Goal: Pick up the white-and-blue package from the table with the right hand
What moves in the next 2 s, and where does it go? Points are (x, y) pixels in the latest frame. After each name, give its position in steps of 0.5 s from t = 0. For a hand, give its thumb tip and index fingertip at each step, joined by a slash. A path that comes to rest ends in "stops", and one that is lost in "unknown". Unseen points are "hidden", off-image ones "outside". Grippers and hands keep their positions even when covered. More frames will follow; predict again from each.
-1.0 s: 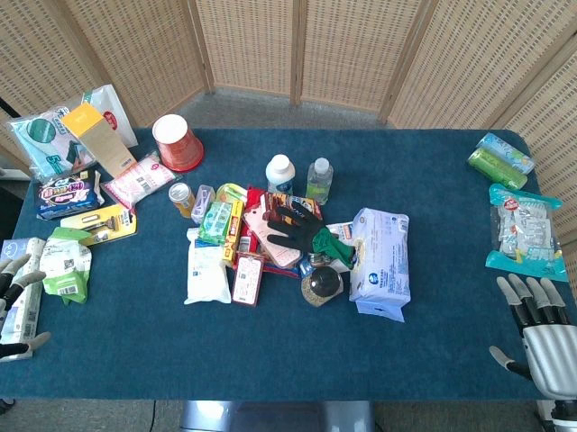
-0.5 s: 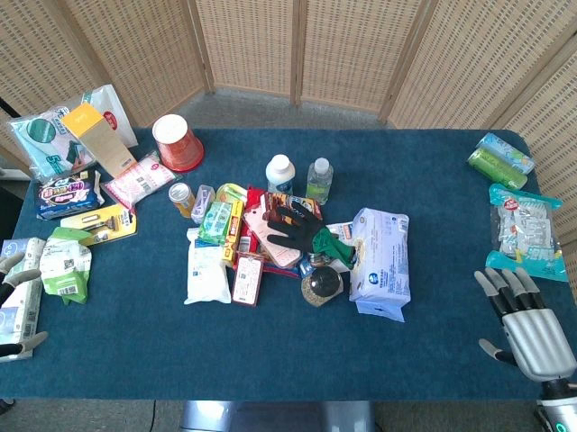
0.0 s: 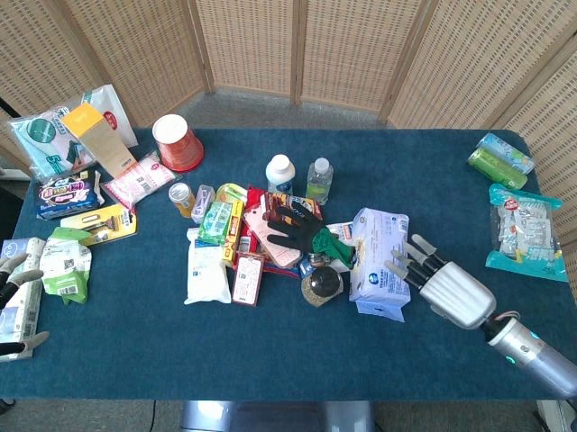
white-and-blue soft package: (380, 262) (379, 260) (382, 259) (392, 258) (395, 249)
right robot hand: (432, 307)/(387, 263) (382, 297)/(348, 266) (366, 297)/(339, 278) (378, 302)/(356, 286) (384, 302)/(361, 287)

